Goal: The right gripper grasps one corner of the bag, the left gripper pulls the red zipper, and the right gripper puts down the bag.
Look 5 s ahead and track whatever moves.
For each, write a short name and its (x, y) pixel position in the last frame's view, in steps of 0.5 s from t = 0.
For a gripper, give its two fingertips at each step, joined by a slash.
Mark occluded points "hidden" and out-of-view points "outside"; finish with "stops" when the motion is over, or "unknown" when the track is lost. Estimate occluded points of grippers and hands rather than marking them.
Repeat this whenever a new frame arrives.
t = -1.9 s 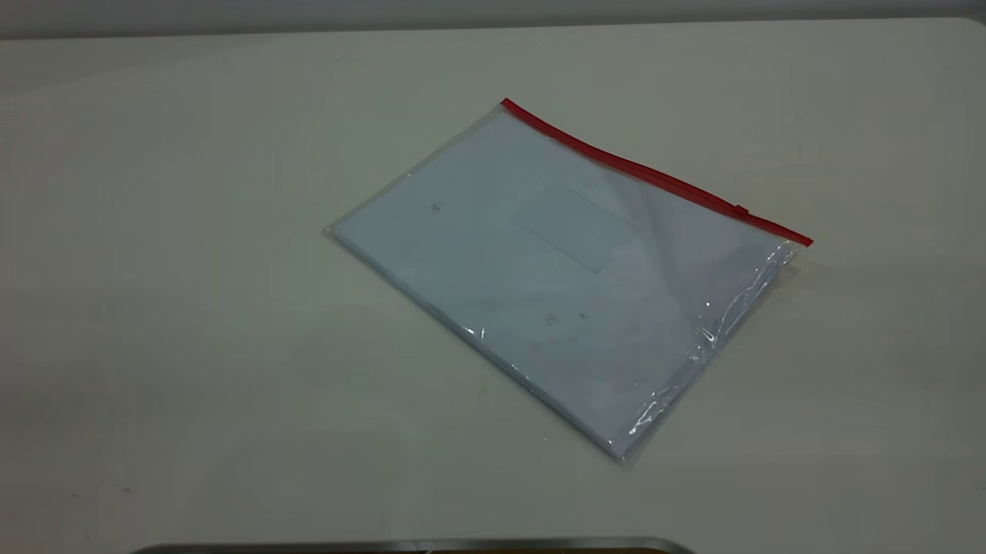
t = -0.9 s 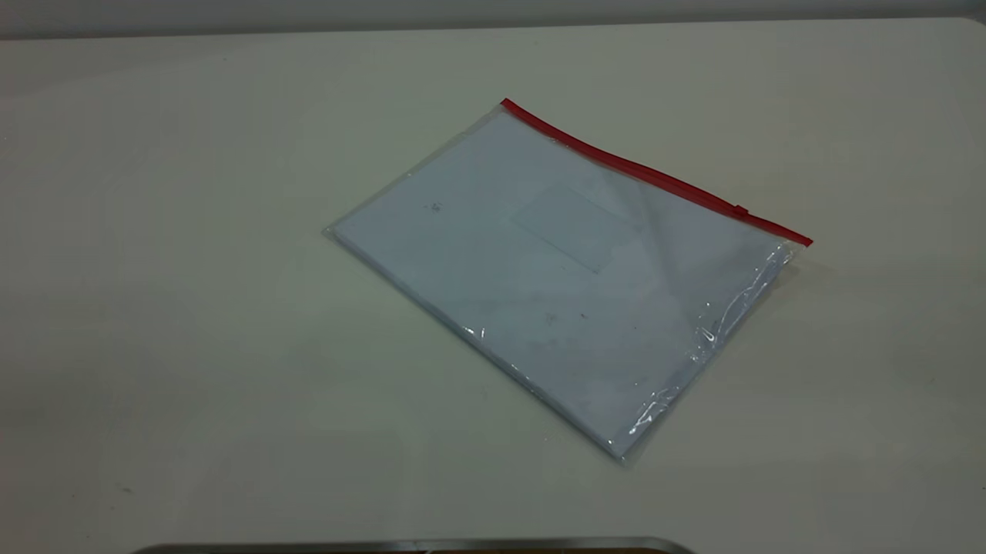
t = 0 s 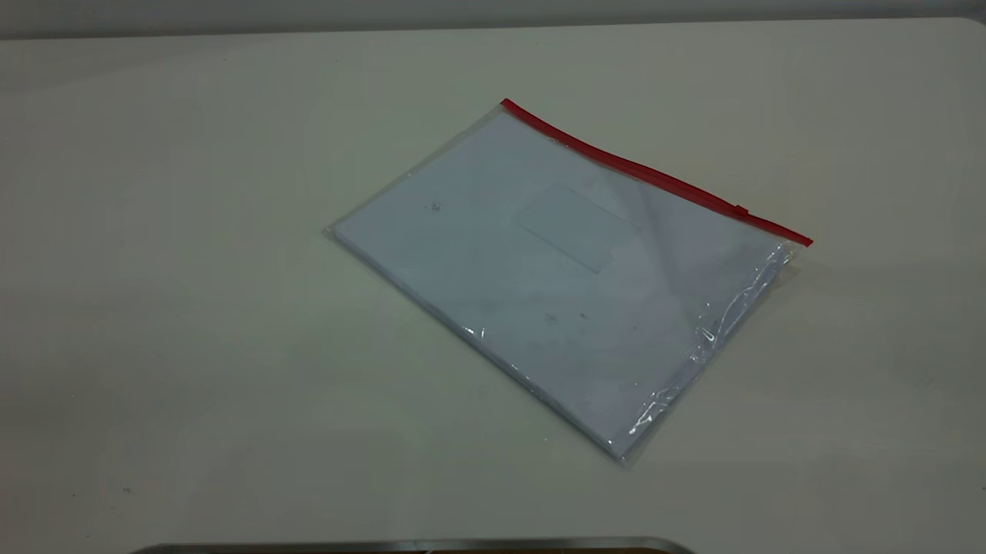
clear document bag with red zipper: (570, 268) (570, 268) (570, 268) (570, 268) (570, 268) (570, 268) (570, 268) (570, 268) (570, 263) (534, 239) (449, 233)
robot's left gripper: outside outside outside outside outside outside outside outside outside outside (388, 15)/(396, 54)
robot's right gripper: outside outside outside (885, 27)/(953, 50) (740, 185)/(792, 209) (776, 233)/(822, 260) (756, 254)/(797, 276) (738, 250)/(771, 271) (741, 258)/(746, 262) (698, 200)/(699, 200) (596, 155)/(597, 154)

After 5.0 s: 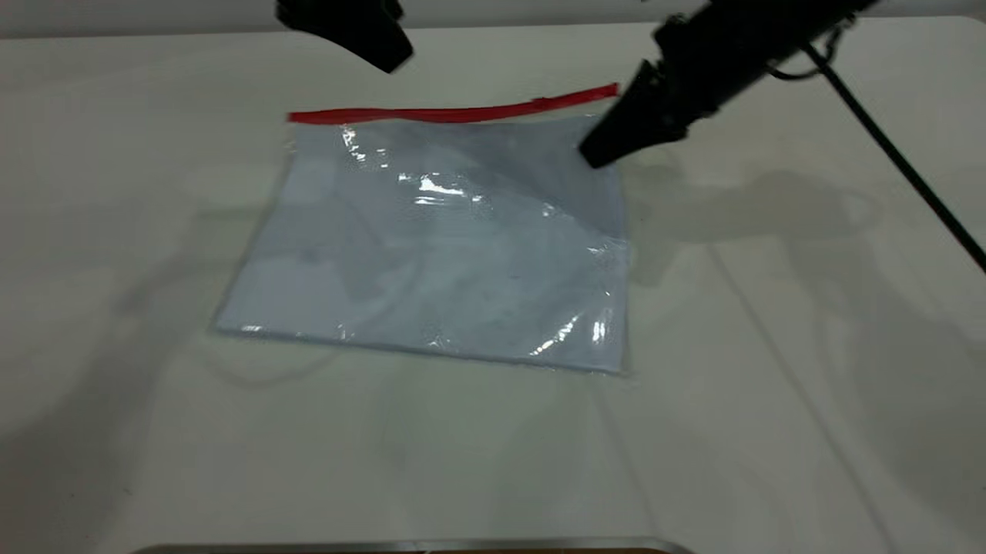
clear document bag with red zipper: (442, 232) (397, 239) (396, 240) (396, 240) (397, 241) (399, 242) (409, 239) (491, 222) (586, 202) (603, 228) (604, 239)
robot's left gripper: (395, 20)/(403, 60) (455, 52)/(463, 97) (483, 65)/(497, 105) (491, 72)/(500, 98) (492, 85)/(499, 104) (501, 94)/(506, 107) (502, 98)/(504, 101) (449, 85)/(450, 88) (396, 106)/(398, 109) (385, 110)/(391, 123) outside
robot's right gripper: (588, 153)/(589, 152) (537, 141)/(537, 139) (538, 142)/(538, 140) (538, 141)/(538, 139) (538, 141)/(538, 139) (539, 143)/(539, 141) (549, 137)/(549, 136) (657, 95)/(657, 94) (745, 84)/(746, 83) (761, 87)/(776, 83) outside

